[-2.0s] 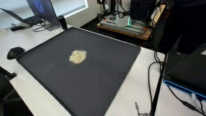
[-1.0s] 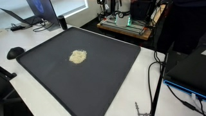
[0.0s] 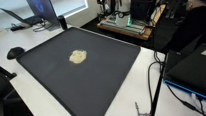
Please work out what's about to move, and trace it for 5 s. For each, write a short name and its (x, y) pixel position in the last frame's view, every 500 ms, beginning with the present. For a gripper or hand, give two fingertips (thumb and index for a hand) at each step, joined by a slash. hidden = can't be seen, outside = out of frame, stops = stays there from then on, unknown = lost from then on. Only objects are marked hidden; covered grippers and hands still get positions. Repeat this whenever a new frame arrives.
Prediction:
human hand: (189, 7)/(187, 10) outside outside outside outside outside (199, 15)/(197, 23) (194, 18)/(188, 26) (181, 19)/(173, 28) outside outside
gripper: (105, 11)/(120, 7) (105, 11)/(120, 7) (105, 11)/(120, 7) (103, 13)/(118, 11) (92, 23)/(106, 28) (90, 29)/(102, 36) (87, 39)/(98, 46) (81, 44)/(91, 52) (76, 46)/(86, 53) (67, 41)/(77, 46) (67, 42)/(78, 47)

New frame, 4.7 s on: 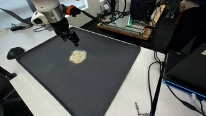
gripper: (66, 41)/(76, 46) (68, 42)/(78, 47) (68, 46)/(76, 51) (65, 46)/(70, 49) (63, 45)/(66, 46) (64, 44)/(66, 43) (70, 43)/(72, 42) (72, 40)/(73, 40) (78, 36)/(81, 37) (82, 35)/(90, 38) (81, 32)/(90, 36)

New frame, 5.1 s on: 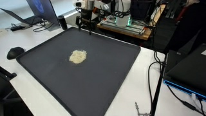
gripper: (80, 32)/(90, 35) (85, 32)/(96, 36) (91, 34)/(102, 39) (94, 38)/(105, 43) (92, 43)/(103, 48) (88, 47)/(100, 51) (80, 46)/(94, 50) (73, 46)/(87, 48) (67, 45)/(78, 46) (61, 47)/(73, 48) (68, 42)/(79, 43)

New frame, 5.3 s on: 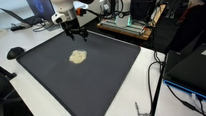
gripper: (74, 40)/(85, 41) (77, 44)/(86, 44) (75, 46)/(85, 46) (74, 46)/(84, 47) (74, 49)/(83, 50) (71, 50)/(80, 51) (72, 52)/(78, 53) (73, 52)/(75, 52) (73, 52)/(74, 52) (73, 52)/(74, 52) (70, 51)/(75, 52)

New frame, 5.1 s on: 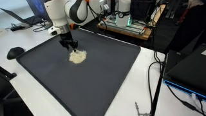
gripper: (70, 51)/(75, 51) (69, 48)/(79, 49) (74, 47)/(86, 48) (79, 47)/(91, 48) (85, 47)/(96, 47) (84, 47)/(96, 46) (79, 52)/(91, 50) (72, 55)/(85, 52) (67, 54)/(79, 51) (62, 52)/(72, 49) (58, 50)/(66, 46)

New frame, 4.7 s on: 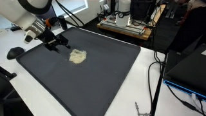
gripper: (61, 52)/(70, 48) (57, 49)/(65, 44) (59, 50)/(66, 45) (60, 50)/(67, 44) (63, 46)/(71, 41) (71, 43)/(79, 39) (72, 40)/(81, 39) (75, 38)/(86, 39) (81, 39)/(92, 39) (84, 38)/(93, 39) (86, 38)/(94, 39)

